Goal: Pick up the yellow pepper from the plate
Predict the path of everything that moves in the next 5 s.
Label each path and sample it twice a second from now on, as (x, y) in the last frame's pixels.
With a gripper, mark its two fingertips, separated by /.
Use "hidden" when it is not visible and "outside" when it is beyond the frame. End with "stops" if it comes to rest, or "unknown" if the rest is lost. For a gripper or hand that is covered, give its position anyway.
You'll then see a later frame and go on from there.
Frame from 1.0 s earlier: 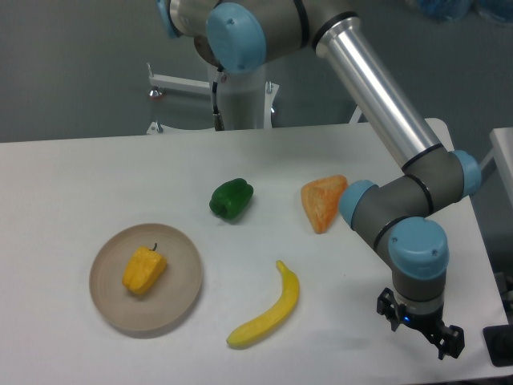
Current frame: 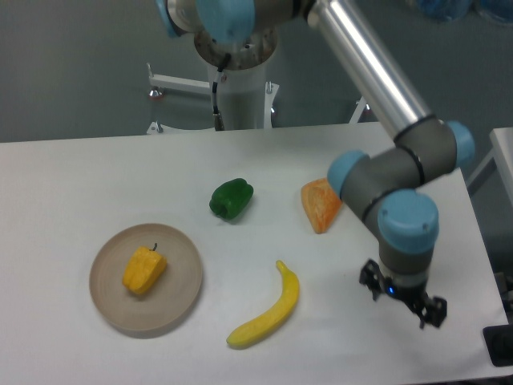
yellow bell pepper: (144, 270) (144, 270) (144, 270) (144, 270) (144, 270) (144, 270) (144, 270) (143, 270) (151, 268) (210, 257) (300, 244)
gripper: (424, 330)/(381, 303) (371, 243)/(322, 228) (237, 245)/(190, 232) (175, 255)/(131, 240) (173, 263)/(133, 245) (170, 264)/(132, 247) (163, 268)/(126, 249) (164, 270)/(131, 254) (157, 266)/(138, 257) (214, 253)/(194, 243) (327, 238)/(305, 229)

